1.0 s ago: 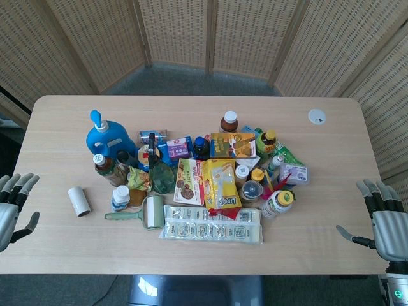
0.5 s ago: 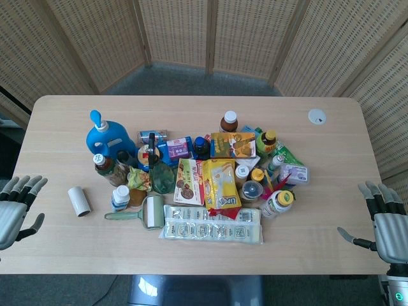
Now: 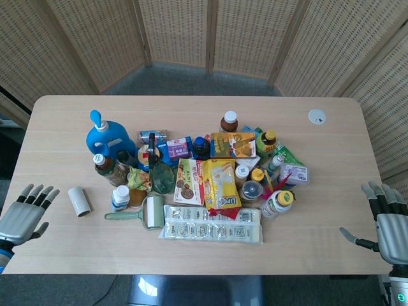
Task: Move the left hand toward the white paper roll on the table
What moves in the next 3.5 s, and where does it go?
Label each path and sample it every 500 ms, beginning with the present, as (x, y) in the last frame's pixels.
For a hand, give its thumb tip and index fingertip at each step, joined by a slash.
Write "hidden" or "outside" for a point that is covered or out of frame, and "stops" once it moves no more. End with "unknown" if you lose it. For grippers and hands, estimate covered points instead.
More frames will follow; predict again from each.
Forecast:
white paper roll: (79, 201) (79, 201) (79, 201) (82, 200) (82, 200) (79, 194) (71, 178) (69, 158)
left hand: (47, 223)/(58, 191) (52, 224)/(63, 191) (76, 214)/(86, 182) (81, 211)/(89, 184) (81, 209)/(86, 188) (80, 201)/(81, 183) (77, 185)/(71, 166) (78, 166)/(70, 145)
right hand: (340, 229)/(363, 185) (344, 228)/(367, 184) (349, 229)/(373, 187) (351, 231)/(376, 188) (352, 231)/(379, 189) (349, 229)/(375, 188) (341, 226)/(364, 185) (339, 227)/(361, 186)

